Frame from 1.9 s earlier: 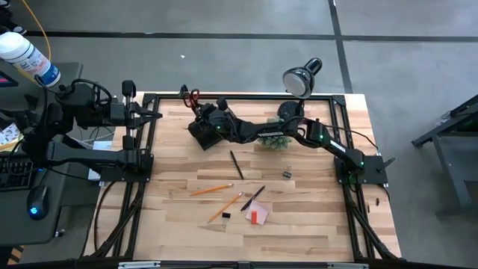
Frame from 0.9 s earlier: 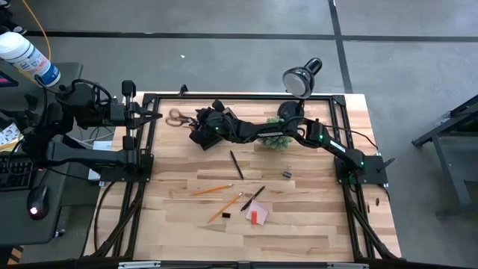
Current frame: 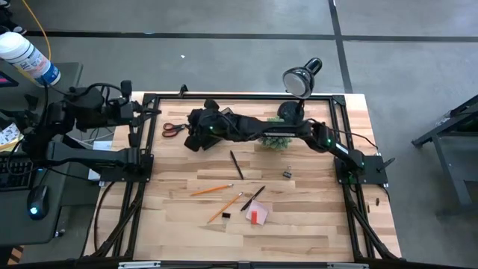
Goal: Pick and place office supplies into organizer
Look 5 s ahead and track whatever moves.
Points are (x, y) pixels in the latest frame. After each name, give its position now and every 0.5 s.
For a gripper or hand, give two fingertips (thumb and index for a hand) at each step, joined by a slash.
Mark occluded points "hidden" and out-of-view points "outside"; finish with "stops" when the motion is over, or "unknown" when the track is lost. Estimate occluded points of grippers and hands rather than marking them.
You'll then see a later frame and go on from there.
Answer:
robot's left gripper: (163, 111)/(163, 111) (173, 108)/(173, 108) (177, 109)/(177, 109) (179, 107)/(179, 108) (172, 103)/(172, 103) (174, 104)/(174, 104) (178, 110)/(178, 110) (178, 112)/(178, 112) (178, 109)/(178, 109) (179, 107)/(179, 107) (176, 100)/(176, 100)
robot's right gripper: (183, 125)/(187, 118) (199, 147)/(201, 140) (207, 158)/(210, 150) (208, 158)/(211, 150) (206, 155)/(210, 148) (204, 159)/(208, 152) (204, 162)/(207, 155) (204, 161)/(208, 153) (205, 165)/(208, 157) (206, 163)/(210, 156) (218, 166)/(221, 159)

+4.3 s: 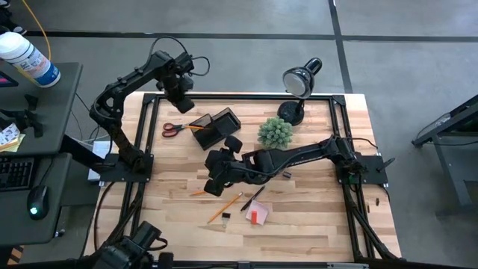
robot's left gripper: (179, 107)/(179, 107) (175, 105)/(175, 105) (177, 107)/(177, 107) (176, 109)/(176, 109) (170, 115)/(170, 115) (172, 118)/(172, 118) (180, 115)/(180, 115) (175, 120)/(175, 120) (177, 121)/(177, 121) (179, 122)/(179, 122) (171, 115)/(171, 115)
robot's right gripper: (206, 163)/(209, 156) (214, 163)/(218, 156) (219, 168)/(222, 161) (219, 160)/(222, 153) (220, 149)/(220, 142) (227, 141)/(226, 135) (228, 128)/(228, 122) (225, 132)/(224, 125) (225, 132)/(224, 125) (225, 132)/(224, 125) (221, 127)/(221, 120)

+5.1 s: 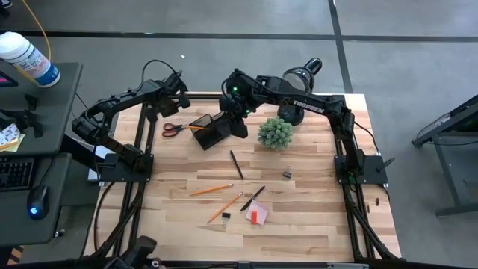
robot's left gripper: (172, 113)/(172, 113) (182, 106)/(182, 106) (176, 118)/(176, 118) (171, 120)/(171, 120) (171, 118)/(171, 118) (172, 123)/(172, 123) (172, 116)/(172, 116) (178, 103)/(178, 103) (167, 104)/(167, 104) (164, 120)/(164, 120) (167, 124)/(167, 124)
robot's right gripper: (222, 126)/(221, 119) (223, 123)/(222, 117) (223, 124)/(222, 117) (222, 125)/(222, 118) (225, 123)/(225, 117) (228, 106)/(228, 101) (223, 94)/(224, 88) stops

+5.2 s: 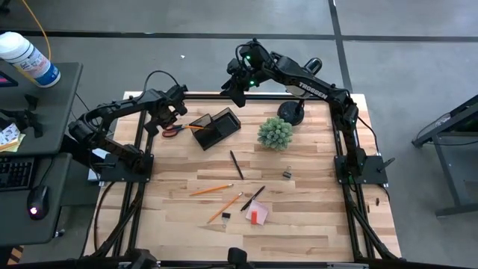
red-handled scissors: (176, 129) (176, 129) (176, 129) (175, 128) (175, 128) (175, 127) (175, 127) (174, 117) (174, 107) (175, 97) (183, 91)
hand on the left: outside outside (170, 263)/(158, 263) (174, 261)/(161, 258) (177, 261)/(162, 256) (179, 261)/(163, 254) (180, 261)/(163, 253) (178, 259)/(160, 252) (176, 258)/(158, 251) (170, 259)/(154, 253) (157, 265)/(149, 262)
robot's left gripper: (169, 125)/(169, 124) (169, 129)/(173, 124) (171, 125)/(174, 122) (171, 127)/(174, 124) (171, 125)/(173, 121) (172, 122)/(174, 119) (173, 122)/(174, 120) (174, 121)/(174, 120) (173, 109)/(173, 109) (176, 84)/(176, 84) (180, 71)/(180, 71)
robot's right gripper: (220, 94)/(221, 89) (221, 96)/(222, 90) (220, 100)/(221, 94) (222, 102)/(223, 97) (223, 103)/(224, 98) (223, 103)/(224, 98) (224, 104)/(225, 98) (225, 105)/(225, 99) (225, 105)/(226, 99) (228, 105)/(229, 100) (234, 97)/(235, 93)

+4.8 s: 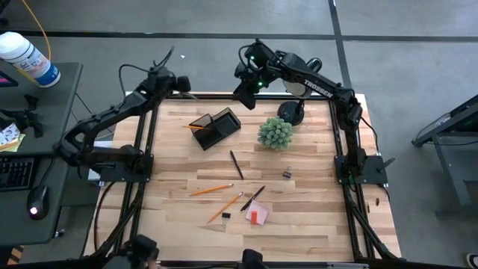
red-handled scissors: (180, 91) (187, 92) (190, 94) (200, 105) (205, 111) (207, 114) stops
robot's left gripper: (175, 77)/(175, 77) (190, 78)/(190, 78) (194, 88)/(194, 88) (206, 100)/(206, 100) (210, 107)/(210, 107) (213, 113)/(213, 114) (214, 114)/(215, 116) (216, 108)/(216, 110) (215, 117)/(215, 117) (203, 152)/(203, 152) (192, 171)/(192, 171)
robot's right gripper: (232, 99)/(233, 94) (237, 99)/(239, 94) (239, 101)/(240, 96) (246, 93)/(248, 88) (251, 87)/(253, 82) (252, 87)/(254, 83) (252, 87)/(254, 83) (255, 86)/(257, 82) (252, 97)/(253, 92) (255, 142)/(255, 137) (264, 194)/(264, 188)

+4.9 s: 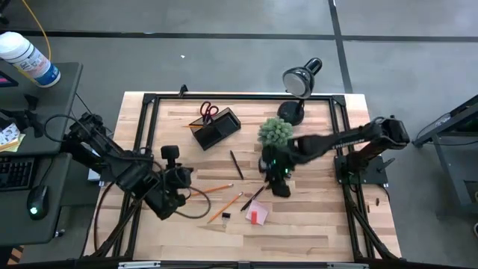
robot's left gripper: (193, 168)/(193, 169) (192, 172)/(192, 173) (191, 174)/(191, 174) (190, 178)/(190, 179) stops
robot's right gripper: (265, 189)/(264, 183) (253, 206)/(254, 199) (256, 210)/(252, 202) (254, 212)/(247, 205) (258, 217)/(250, 213) (257, 221)/(249, 216) (258, 219)/(249, 215) (258, 220)/(249, 215) (258, 222)/(253, 219) (254, 222)/(251, 220) (250, 221)/(246, 219)

